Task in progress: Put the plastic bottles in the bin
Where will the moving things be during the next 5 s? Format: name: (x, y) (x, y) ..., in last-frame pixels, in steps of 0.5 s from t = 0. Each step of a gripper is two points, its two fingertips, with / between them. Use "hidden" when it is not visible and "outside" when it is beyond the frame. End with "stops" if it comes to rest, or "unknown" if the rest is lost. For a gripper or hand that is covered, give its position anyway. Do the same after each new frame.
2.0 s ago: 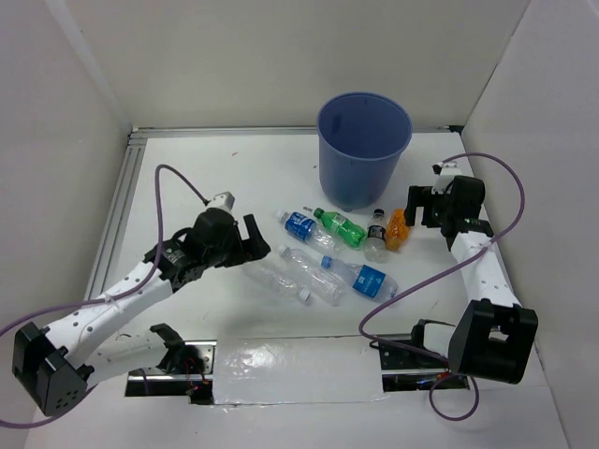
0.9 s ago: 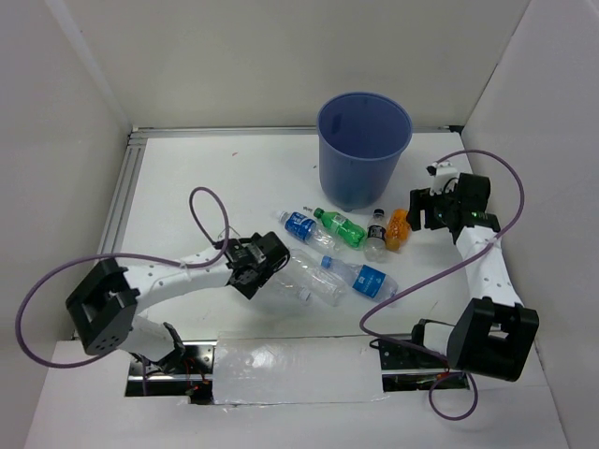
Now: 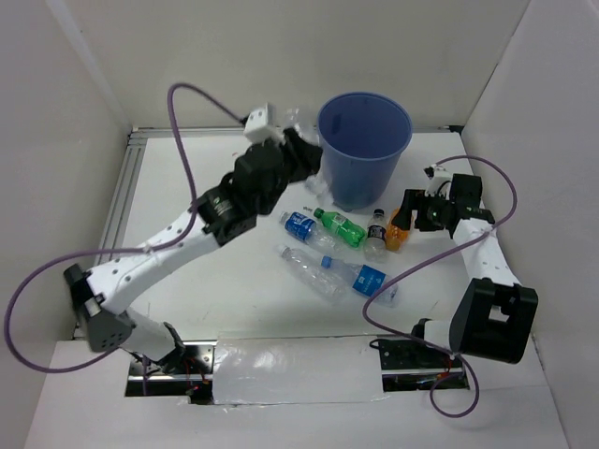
clear unlabeled bottle: (308, 155) (357, 122) hidden hidden hidden hidden hidden hidden hidden hidden hidden
clear unlabeled bottle: (313, 274) (313, 274) (313, 274) (313, 274) (313, 276) (310, 283) (308, 215) (340, 117) (348, 118) (339, 145) (339, 146)
orange bottle: (398, 230) (398, 230) (405, 227) (438, 172) (391, 123) hidden hidden hidden hidden hidden hidden
blue-label bottle with blue cap: (362, 279) (362, 279) (362, 279) (362, 279) (362, 279) (362, 279) (362, 279) (362, 279) (362, 277) (364, 267) (359, 171)
robot's left gripper: (303, 152)/(319, 148) (342, 108)/(372, 105) (335, 122)/(371, 122) (275, 269)/(303, 259) (288, 268)/(313, 253) (292, 270)/(311, 260) (287, 202)/(310, 197) (319, 93)/(343, 83) (320, 108)/(351, 101) (267, 126)/(301, 115) (263, 236)/(287, 219)
robot's right gripper: (393, 221)/(415, 221) (395, 218)/(417, 222) (394, 225)/(411, 232) (424, 178)/(444, 179) (377, 116)/(394, 107) (367, 161)/(383, 144) (352, 271)/(361, 247) (354, 274)/(366, 249) (351, 282)/(362, 256) (354, 273)/(355, 269) (342, 171)/(344, 163)

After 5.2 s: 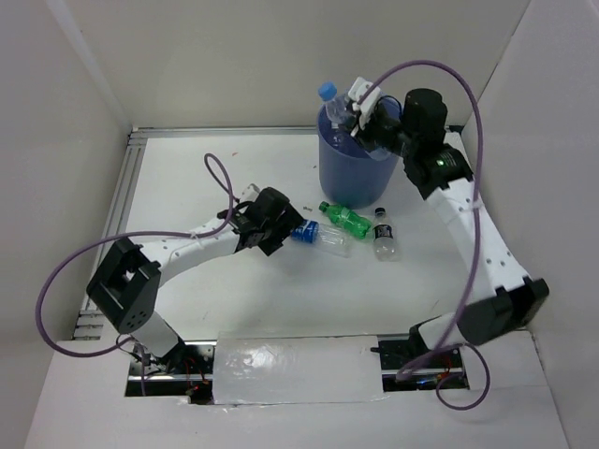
blue-label bottle with blue cap: (357, 124) (358, 134) (362, 139) (362, 139) (362, 139) (362, 139) hidden hidden hidden hidden hidden
blue-label bottle with white cap: (316, 235) (323, 233) (327, 207) (330, 145) (352, 122) (356, 132) stops
small black-capped bottle: (384, 236) (384, 236) (384, 236) (384, 236) (383, 235) (404, 215) (419, 147) (395, 124) (382, 136) stops
green bottle: (346, 220) (347, 220) (348, 220) (347, 220) (346, 220) (344, 220) (345, 220) (346, 220) (348, 219) (334, 221) (351, 149)
robot's left gripper: (281, 243)/(302, 223) (299, 241)/(317, 219) (306, 238)/(314, 231) (316, 140)/(328, 134) (342, 116)/(373, 108) (298, 158)/(330, 152) (305, 229)/(328, 215) (330, 223)/(350, 204) (339, 231)/(357, 211) (326, 239)/(336, 230) (354, 134)/(368, 131)
robot's right gripper: (340, 125)/(344, 118) (362, 121)/(386, 103) (390, 201)/(413, 189) (391, 227)/(411, 228) (380, 238)/(397, 244) (390, 237)/(402, 240) (429, 160)/(446, 142) (371, 136)/(388, 118) (398, 162)/(418, 148) (409, 198)/(427, 187) (394, 244)/(398, 241)

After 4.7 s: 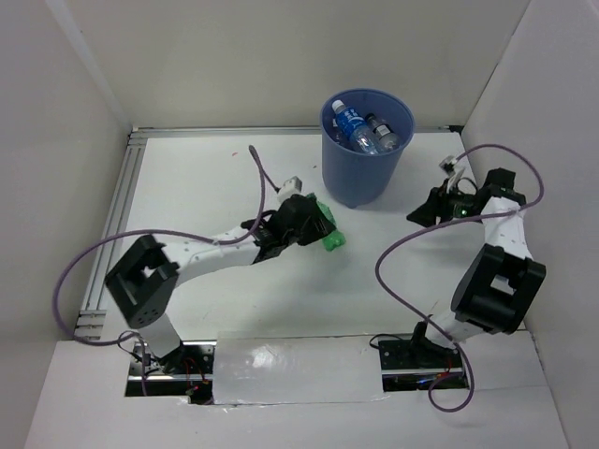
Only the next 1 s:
green bottle: (325, 223) (368, 103) (370, 123)
robot's left gripper: (321, 231)/(333, 226) (363, 114)/(378, 110) (361, 125)/(392, 121)
robot's right gripper: (407, 217)/(415, 212) (393, 247)/(401, 243) (391, 247)/(407, 242)

